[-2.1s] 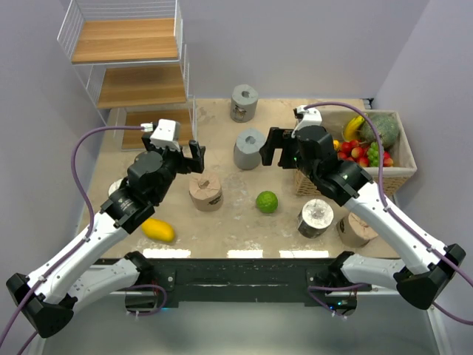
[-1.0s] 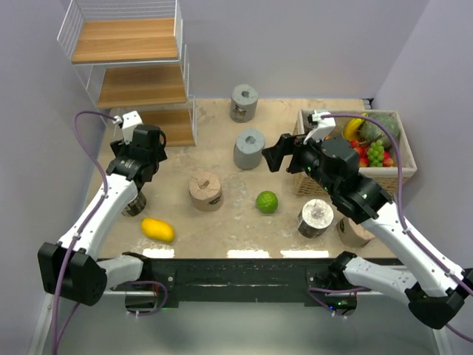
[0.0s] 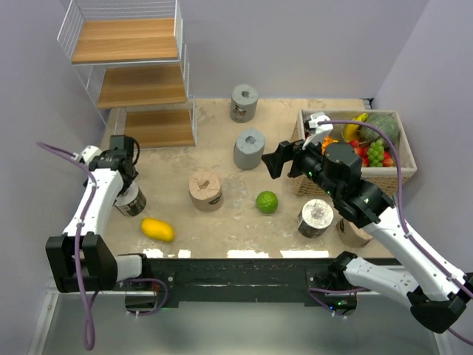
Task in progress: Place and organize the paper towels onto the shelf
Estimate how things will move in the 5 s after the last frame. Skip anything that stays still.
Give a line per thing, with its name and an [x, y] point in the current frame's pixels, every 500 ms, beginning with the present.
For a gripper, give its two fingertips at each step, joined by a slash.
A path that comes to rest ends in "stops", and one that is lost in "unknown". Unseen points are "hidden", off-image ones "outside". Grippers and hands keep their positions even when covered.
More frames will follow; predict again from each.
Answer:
black-wrapped paper roll: [128, 197] [128, 197] [128, 197] [128, 197] [118, 173] [97, 128] [96, 63] [104, 39] [119, 34] [133, 29] [141, 24]
robot's left gripper: [109, 200]/[123, 182] [104, 209]/[114, 190] [107, 207]/[116, 188] [114, 213]/[124, 194] [117, 211]/[121, 202] [83, 142]/[90, 133] [76, 67]/[85, 59] [87, 46]/[95, 39] [108, 40]/[117, 34] [109, 32]/[125, 21] [106, 15]/[128, 1]
robot's right gripper: [263, 155]/[289, 147] [263, 157]/[289, 148] [262, 159]/[287, 149] [260, 159]/[285, 150] [260, 160]/[285, 150] [260, 156]/[286, 147] [262, 148]/[289, 141] [263, 145]/[290, 139] stops

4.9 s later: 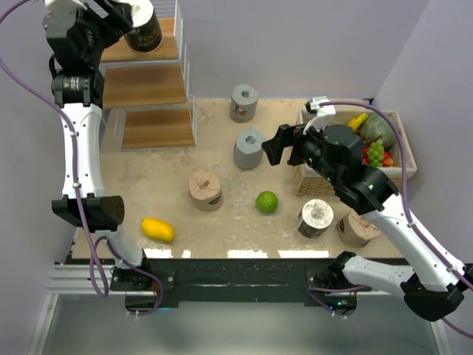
black-wrapped paper roll: [316, 218] [316, 218] [316, 218] [316, 218] [316, 218] [315, 218] [310, 211] [281, 181] [232, 159] [219, 151] [219, 149]
robot's left gripper: [106, 18]/[128, 4] [105, 29]/[129, 16] [129, 129]/[153, 122] [150, 174]/[172, 168] [151, 169]/[173, 164] [151, 169]/[173, 164] [150, 169]/[172, 164] [165, 158]/[183, 158] [186, 153]/[192, 162] [192, 150]/[193, 162] [191, 149]/[194, 157]
robot's right gripper: [264, 143]/[291, 137] [264, 144]/[291, 138] [271, 155]/[298, 155] [293, 185]/[316, 193] [299, 201]/[318, 208] [301, 207]/[314, 211] [305, 201]/[314, 204] [281, 175]/[289, 176] [236, 155]/[239, 153] [231, 151]/[232, 148] [233, 149]/[234, 146]

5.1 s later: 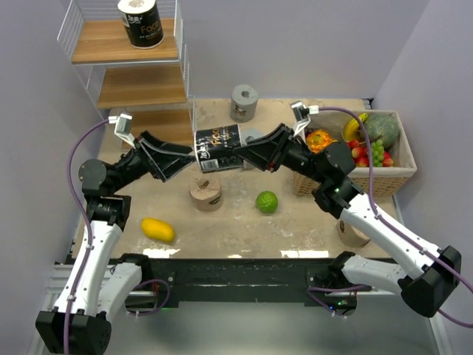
black-wrapped paper roll: [220, 149] [223, 147] [217, 146] [211, 148] [206, 147] [186, 123] [112, 68] hidden hidden [98, 46] [86, 43]
robot's left gripper: [191, 148]/[194, 156] [187, 137]/[191, 146] [192, 144]/[193, 152] [195, 147]/[196, 154] [195, 149]/[196, 152] [175, 122]/[180, 124] [108, 67]/[120, 64] [96, 46]/[109, 43] [89, 34]/[103, 31] [86, 26]/[103, 23] [71, 16]/[88, 13]
robot's right gripper: [234, 149]/[235, 146] [238, 148]/[240, 145] [231, 146]/[233, 144] [223, 147]/[224, 145] [220, 148]/[222, 145] [236, 148]/[246, 143] [262, 155]/[278, 148] [273, 160]/[291, 150] [277, 157]/[296, 147] [279, 155]/[299, 145] [282, 153]/[303, 143]

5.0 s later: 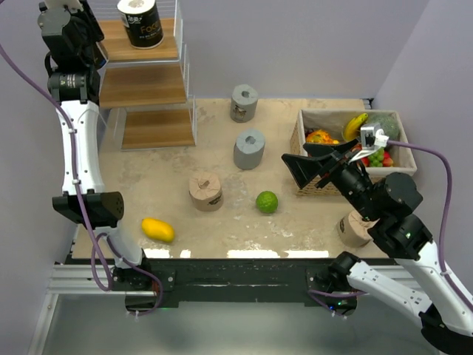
black-wrapped paper roll: [86, 44] [90, 37] [91, 35] [91, 35] [91, 34] [94, 26] [96, 18] stops
robot's left gripper: [71, 16]/[88, 13] [81, 0]/outside outside outside [72, 41]/[88, 34] [75, 35]/[92, 28] [91, 36]/[107, 30] [73, 37]/[100, 28] [122, 141]/[145, 132] [169, 174]/[189, 170] [197, 169]/[219, 177]
robot's right gripper: [282, 153]/[303, 143] [285, 150]/[306, 141] [286, 148]/[308, 138] [292, 154]/[313, 143] [296, 158]/[317, 146] [294, 157]/[315, 145] [292, 156]/[314, 145] [287, 161]/[311, 154] [277, 173]/[302, 169] [270, 181]/[294, 179] [272, 181]/[295, 179]

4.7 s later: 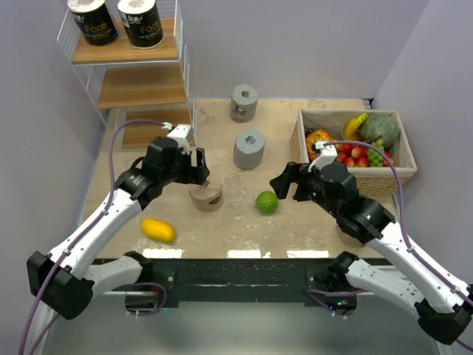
brown-wrapped paper roll: [206, 191] [206, 191] [206, 191] [206, 191] [206, 190] [206, 178] [212, 160] [221, 158] [222, 161] [225, 166] [231, 170]
robot's left gripper: [186, 168]/[208, 172] [188, 171]/[210, 176] [204, 174]/[223, 183] [208, 182]/[226, 193] [211, 185]/[220, 190] [201, 168]/[208, 168] [202, 153]/[206, 151] [208, 152]/[210, 151] [208, 153]/[210, 151] [208, 160]/[213, 156] [161, 155]/[180, 145]
robot's right gripper: [271, 181]/[295, 179] [272, 181]/[294, 178] [269, 182]/[291, 178] [271, 182]/[293, 178] [270, 182]/[292, 178] [259, 176]/[278, 172] [242, 176]/[253, 173] [240, 170]/[247, 167] [233, 167]/[238, 164] [234, 167]/[237, 166] [227, 170]/[234, 168]

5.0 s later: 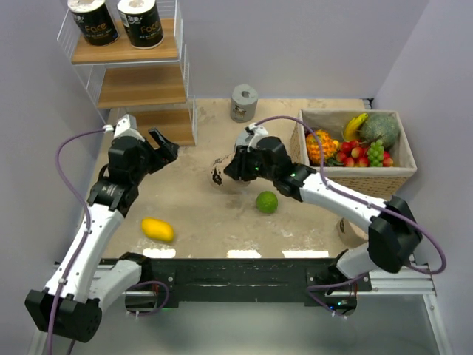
brown-wrapped paper roll: [230, 172] [212, 188] [209, 189] [209, 189] [209, 189] [209, 189] [199, 189] [165, 148] [145, 109] [146, 121] [147, 134]
robot's left gripper: [157, 155]/[177, 145] [146, 163]/[168, 156] [181, 163]/[204, 165] [203, 174]/[224, 182] [209, 178]/[227, 186] [209, 182]/[221, 187] [200, 180]/[209, 184] [170, 147]/[179, 149] [155, 105]/[166, 106] [157, 108]/[167, 110] [155, 141]/[163, 143]
robot's right gripper: [225, 171]/[232, 170] [200, 189]/[215, 183] [210, 182]/[228, 174] [253, 185]/[272, 178] [257, 185]/[276, 179] [258, 185]/[278, 179] [262, 179]/[283, 172] [264, 176]/[286, 168] [265, 173]/[286, 166] [267, 171]/[289, 164] [270, 171]/[292, 164]

